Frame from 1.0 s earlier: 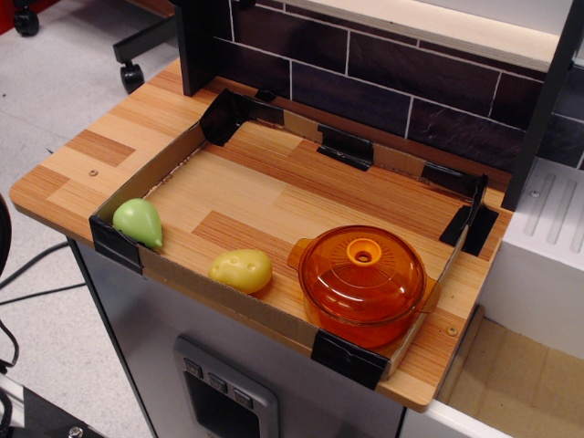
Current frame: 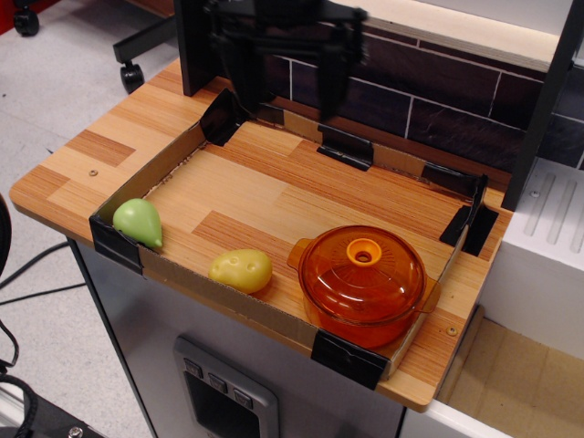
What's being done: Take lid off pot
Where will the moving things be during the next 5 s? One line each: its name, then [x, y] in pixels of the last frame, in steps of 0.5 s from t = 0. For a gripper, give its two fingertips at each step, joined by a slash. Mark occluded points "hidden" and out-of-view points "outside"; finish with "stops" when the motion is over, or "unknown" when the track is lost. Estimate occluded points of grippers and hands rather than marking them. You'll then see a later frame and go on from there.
orange transparent lid: [362, 272] [362, 272] [362, 272] [362, 272] [369, 272] [359, 257] [351, 198] [301, 166] [247, 159] [230, 173] [225, 196]
black gripper: [249, 110]/[328, 120] [307, 176]/[387, 190] [326, 225]/[404, 247] [324, 256]/[400, 283] [339, 270]/[380, 286] [329, 260]/[367, 272] [317, 196]/[355, 203] [273, 162]/[309, 165] [217, 156]/[251, 159] [202, 172]/[233, 175] [199, 194]/[229, 200]

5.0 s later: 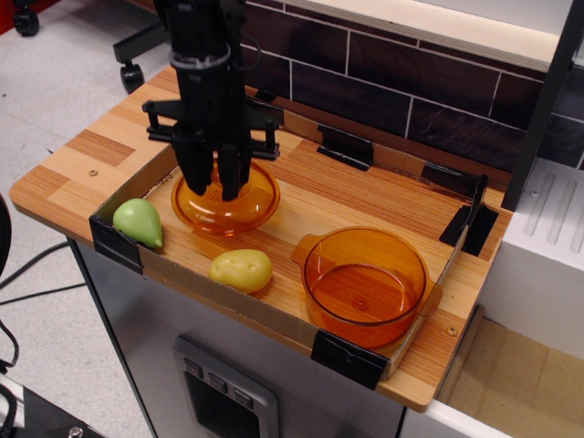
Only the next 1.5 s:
orange transparent lid: [225, 196] [231, 216] stops
black gripper: [199, 194]/[229, 200] [189, 182]/[250, 193] [184, 113]/[255, 119] [161, 67]/[234, 69]

